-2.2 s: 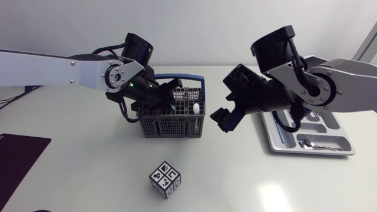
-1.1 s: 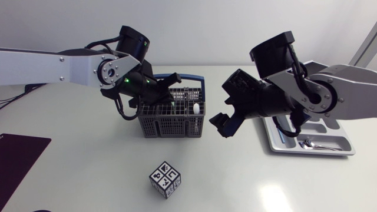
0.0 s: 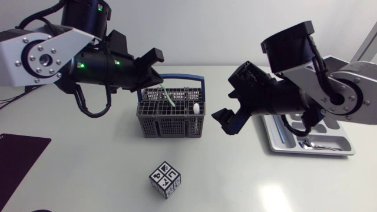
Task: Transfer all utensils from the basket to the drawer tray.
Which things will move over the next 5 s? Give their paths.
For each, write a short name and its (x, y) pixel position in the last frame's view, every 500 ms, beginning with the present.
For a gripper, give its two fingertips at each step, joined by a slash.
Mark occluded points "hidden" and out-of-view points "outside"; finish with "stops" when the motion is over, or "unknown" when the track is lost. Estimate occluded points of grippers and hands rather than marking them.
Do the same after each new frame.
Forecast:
light green plastic spoon: (165, 92) (182, 110) (201, 140) (207, 163) (207, 166) (209, 170) (223, 171) (257, 158) (291, 145) (319, 140) (319, 144)
robot's left gripper: (163, 79)/(163, 79) (180, 101)/(180, 101) (202, 140)/(202, 140) (205, 162)/(205, 162) (206, 164)/(206, 164) (204, 164)/(206, 168) (201, 101)/(215, 107) (192, 107)/(207, 110) (192, 104)/(207, 106) (190, 105)/(204, 107) (190, 104)/(203, 106)
robot's right gripper: (211, 118)/(230, 97) (210, 135)/(224, 110) (209, 166)/(214, 132) (209, 181)/(208, 156) (205, 175)/(205, 168) (204, 175)/(204, 175) (226, 169)/(226, 169) (288, 143)/(288, 143) (319, 136)/(319, 136) (323, 144)/(326, 136) (316, 146)/(326, 124)

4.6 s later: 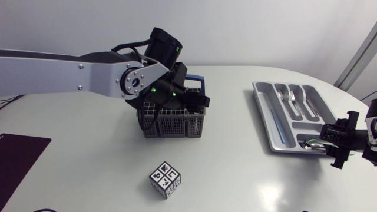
white plastic spoon: (196, 114) (196, 114) (196, 114) (196, 109) (195, 100) (193, 91) (201, 120) (208, 144) (209, 150) (224, 146) (270, 128)
robot's left gripper: (190, 105)/(204, 107) (192, 104)/(202, 105) (197, 104)/(200, 105) (199, 101)/(200, 101) (199, 87)/(200, 87) (195, 69)/(196, 69) (207, 110)/(207, 110) (213, 130)/(214, 130) (213, 134)/(213, 134) (197, 88)/(208, 87) (169, 81)/(182, 79)
robot's right gripper: (323, 147)/(328, 133) (311, 146)/(322, 123) (292, 141)/(302, 116) (276, 143)/(285, 118) (262, 142)/(272, 116) (234, 132)/(246, 105) (212, 154)/(217, 122) (204, 162)/(205, 141) (206, 157)/(206, 155) (214, 163)/(214, 163) (272, 129)/(272, 129)

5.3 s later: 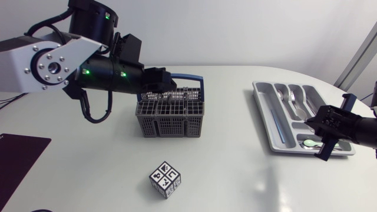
white plastic spoon: (305, 120) (323, 131) (322, 147) stops
robot's left gripper: (165, 86)/(178, 85) (162, 97)/(175, 98) (154, 101)/(166, 102) (143, 104)/(155, 105) (136, 111)/(147, 113) (138, 110)/(149, 114) (139, 107)/(149, 111) (141, 106)/(150, 110) (140, 109)/(149, 113) stops
robot's right gripper: (304, 124)/(304, 124) (326, 134)/(326, 134) (324, 151)/(331, 134) (288, 138)/(301, 113) (223, 118)/(241, 97) (189, 113)/(209, 100) (167, 100)/(188, 92) (162, 102)/(178, 97) (164, 101)/(172, 99) (166, 98)/(166, 98) (164, 95)/(164, 95)

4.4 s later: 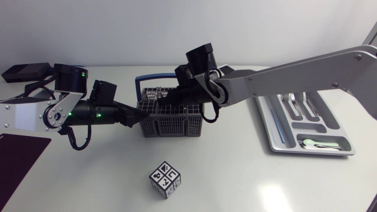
small metal spoon: hidden hidden (171, 78) (205, 89) (263, 107) (320, 125) (323, 142) (321, 145) stops
robot's left gripper: (142, 111)/(150, 114) (142, 111)/(150, 115) (143, 112)/(152, 115) (142, 112)/(150, 116) (138, 110)/(147, 114) (134, 108)/(144, 113) (129, 112)/(139, 117) (115, 115)/(127, 122) (90, 123)/(103, 129) (73, 130)/(88, 135) (62, 132)/(79, 134)
robot's right gripper: (166, 99)/(167, 99) (164, 96)/(164, 96) (166, 80)/(166, 80) (193, 75)/(193, 75) (271, 102)/(271, 102) (330, 124)/(330, 124) (323, 141)/(327, 138) (318, 134)/(343, 120) (300, 130)/(331, 115) (306, 120)/(345, 110) (301, 128)/(338, 124)

